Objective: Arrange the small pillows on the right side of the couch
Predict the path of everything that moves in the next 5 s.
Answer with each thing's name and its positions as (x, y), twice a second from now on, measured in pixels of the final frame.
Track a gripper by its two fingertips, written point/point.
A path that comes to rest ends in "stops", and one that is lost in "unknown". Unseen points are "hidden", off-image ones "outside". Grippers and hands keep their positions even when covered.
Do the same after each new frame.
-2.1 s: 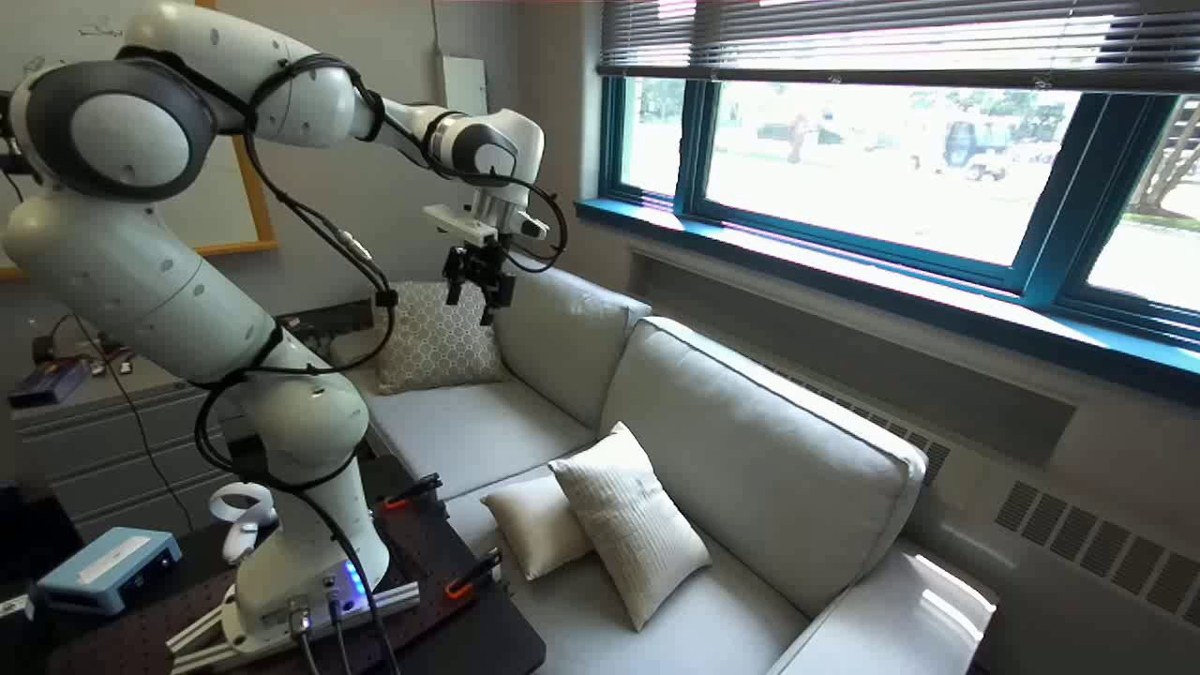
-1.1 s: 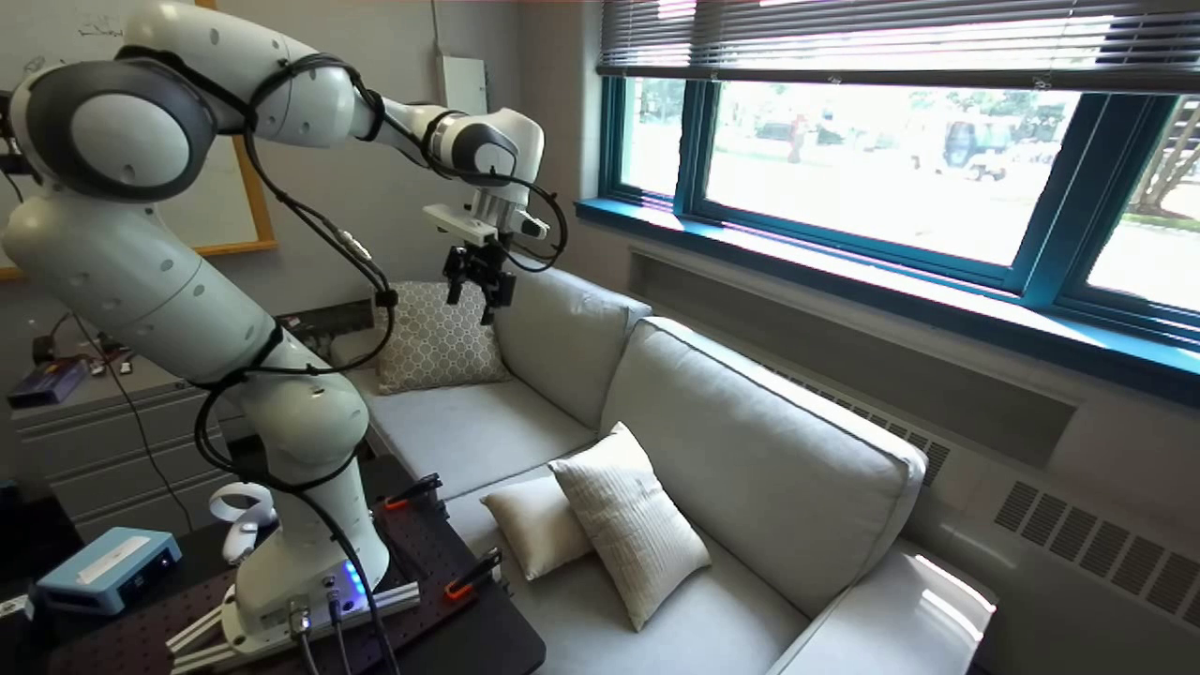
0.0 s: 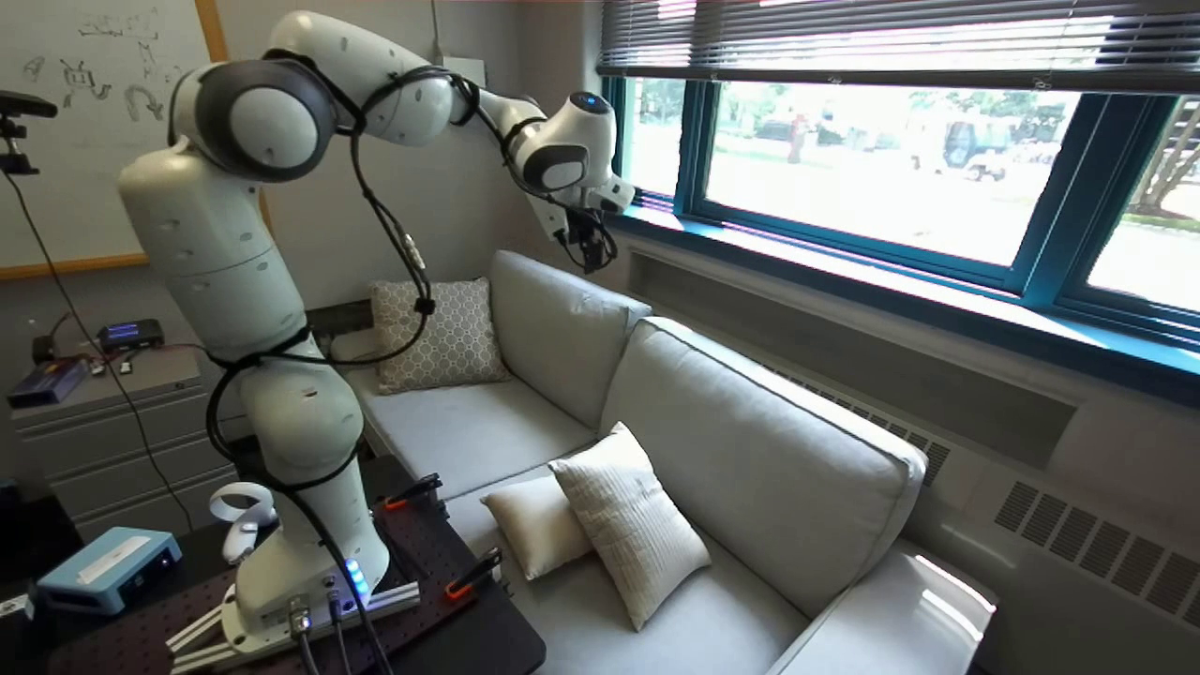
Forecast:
striped cream square pillow: (630, 521) (630, 521) (630, 521) (630, 521) (630, 521) (630, 521) (630, 523) (632, 527) (636, 528) (637, 526) (651, 507)
gripper: (589, 273)/(574, 246) (601, 314)/(594, 293) (602, 327)/(597, 309) (599, 351)/(591, 334) (612, 399)/(604, 386) (611, 423)/(605, 412) (617, 443)/(611, 434) (623, 449)/(618, 444) (633, 462)/(630, 461) (631, 469)/(631, 469) (643, 435)/(643, 434)

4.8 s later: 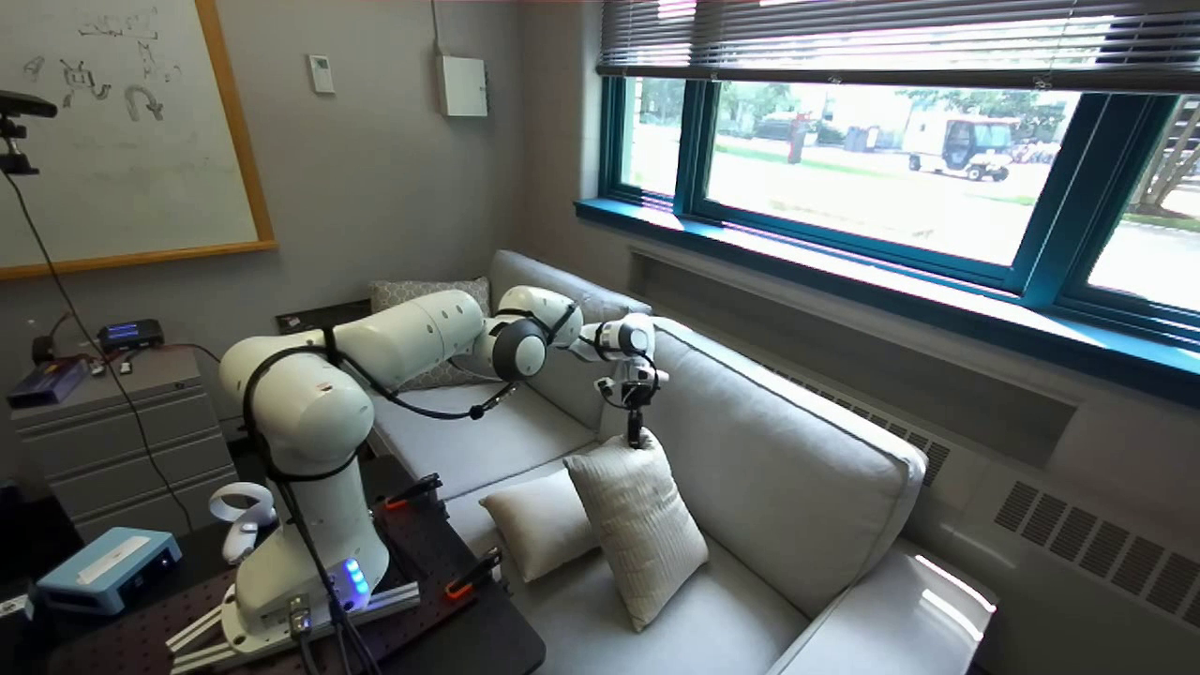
striped cream square pillow: (637, 525) (671, 481) (708, 445) (770, 462) (786, 524) (779, 557) (754, 585) (737, 622) (737, 636) (751, 620) (765, 603)
gripper: (635, 454)/(636, 454) (667, 401)/(668, 400) (731, 386)/(733, 385) (806, 396)/(808, 393) (804, 453)/(805, 451) (769, 506)/(770, 504) (739, 522)/(740, 520) (663, 636)/(665, 634) (654, 669)/(657, 667) (703, 575)/(706, 574) (716, 552)/(718, 550)

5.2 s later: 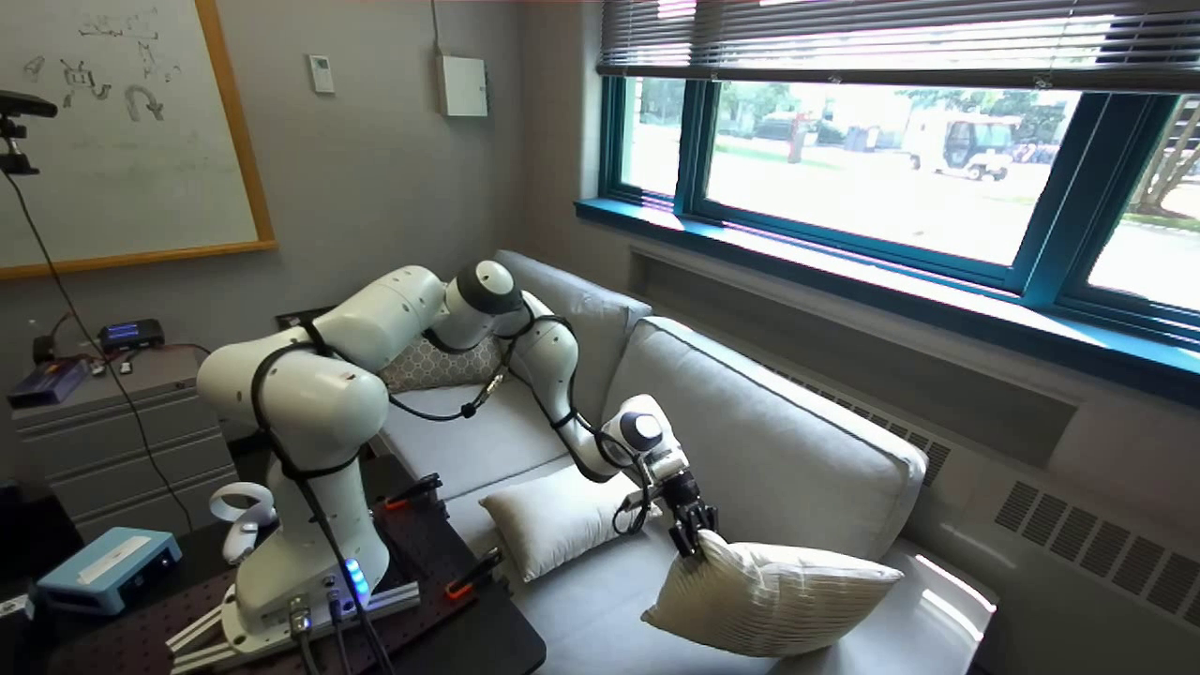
striped cream square pillow: (771, 596) (759, 600) (748, 605) (736, 604) (722, 594) stops
gripper: (716, 562)/(718, 560) (677, 645)/(679, 644) (672, 649)/(681, 643) (680, 580)/(697, 568) (687, 541)/(701, 529) (680, 498)/(691, 482) (665, 459)/(673, 442) (653, 462)/(658, 446) (642, 456)/(641, 443) (657, 464)/(654, 457) (678, 490)/(676, 480)

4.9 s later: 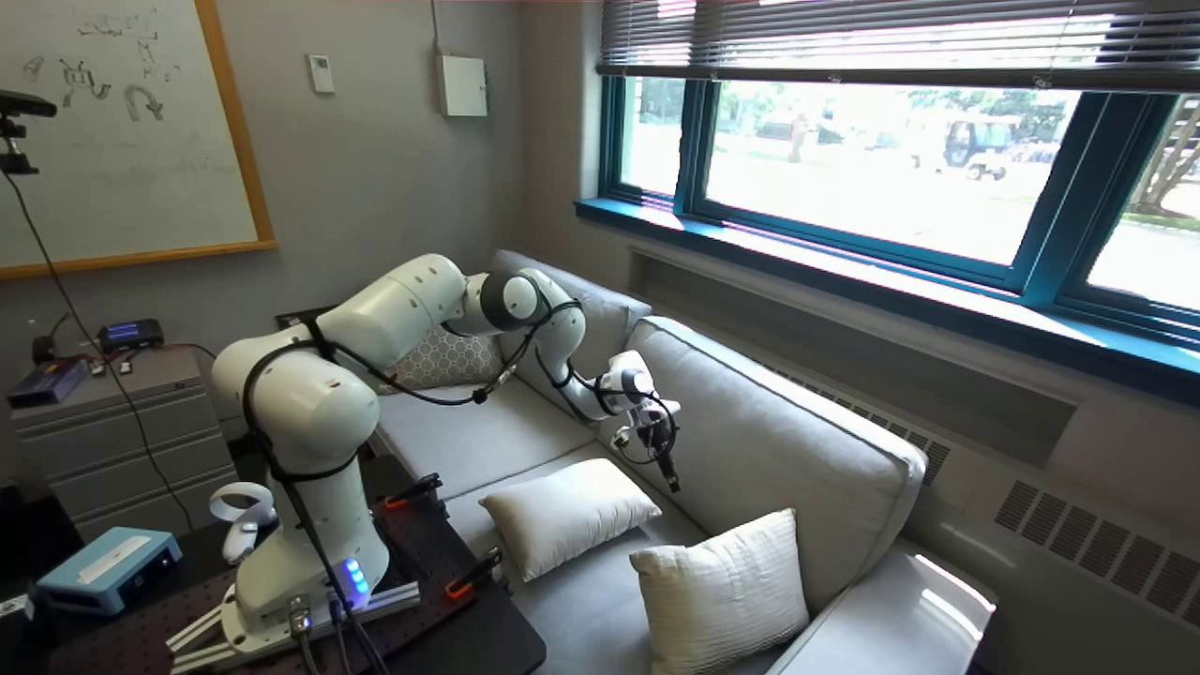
striped cream square pillow: (722, 594) (722, 594) (722, 594) (722, 594) (733, 606) (747, 619) (761, 630) (757, 619) (750, 605) (754, 610) (757, 616)
gripper: (677, 488)/(675, 479) (676, 489)/(673, 480) (699, 504)/(692, 496) (718, 534)/(706, 522) (723, 557)/(711, 543) (755, 603)/(752, 589) (761, 642)/(769, 634) (751, 612)/(752, 611) (750, 547)/(751, 545) (760, 562)/(760, 561) (773, 605)/(773, 603)

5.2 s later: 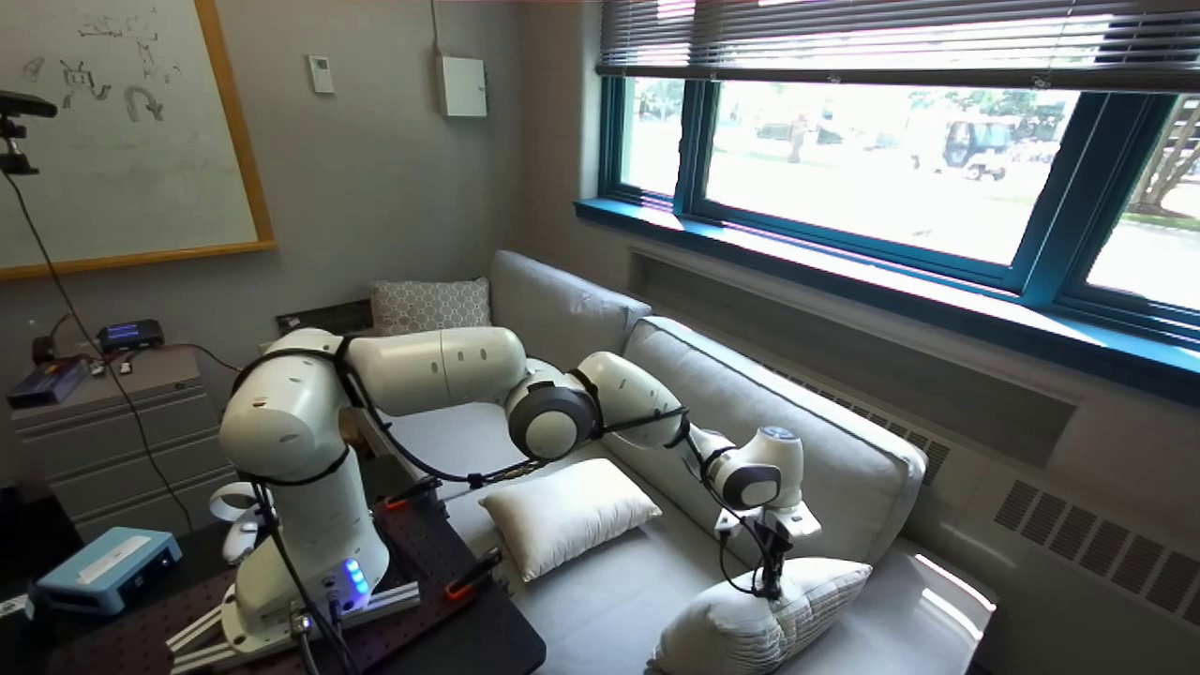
gripper: (774, 601)/(775, 600) (780, 594)/(783, 577) (792, 571)/(795, 542) (754, 507)/(753, 480) (747, 506)/(746, 480) (742, 506)/(736, 480) (696, 504)/(681, 483) (654, 464)/(634, 451) (632, 448)/(611, 438) (634, 450)/(612, 440) (611, 453)/(590, 444)

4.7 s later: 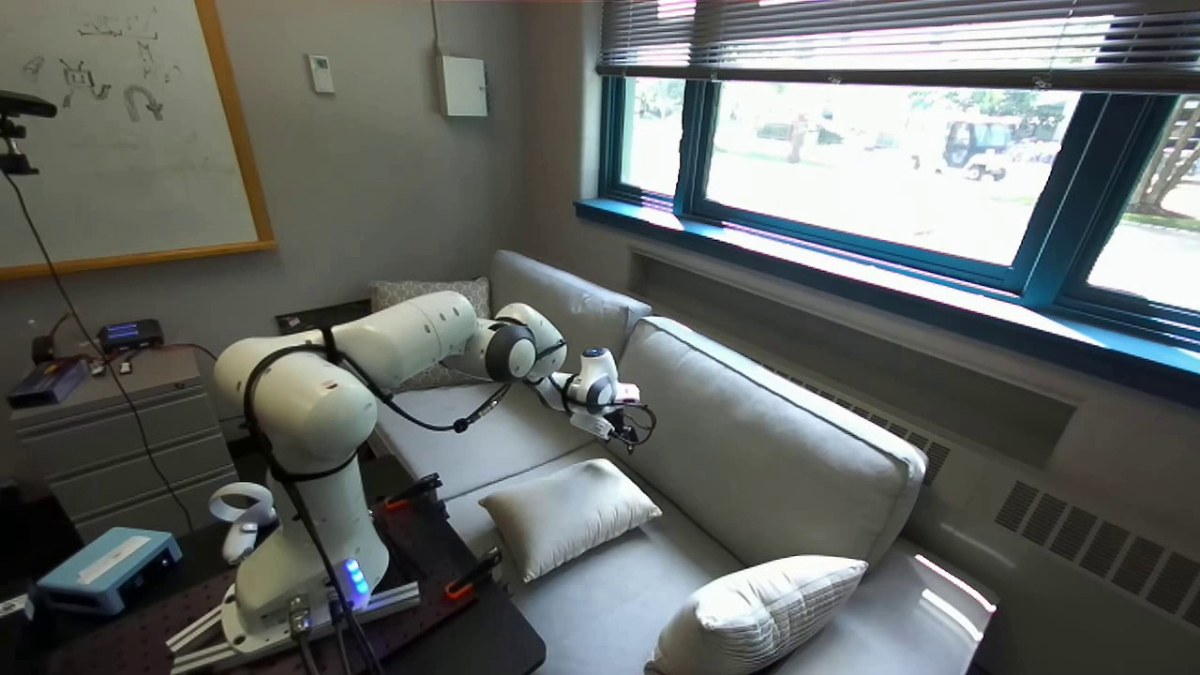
plain cream rectangular pillow: (568, 516) (568, 516) (568, 516) (568, 516) (568, 516) (567, 516) (565, 517) (566, 520) (569, 523) (580, 524) (593, 523)
gripper: (630, 451)/(609, 441) (595, 456)/(576, 446) (561, 461)/(551, 451) (559, 466)/(555, 455) (556, 473)/(550, 465) (556, 475)/(550, 467) (538, 492)/(532, 483) (532, 512)/(526, 505) (535, 513)/(533, 509) (556, 515)/(556, 515) (571, 498)/(571, 498)

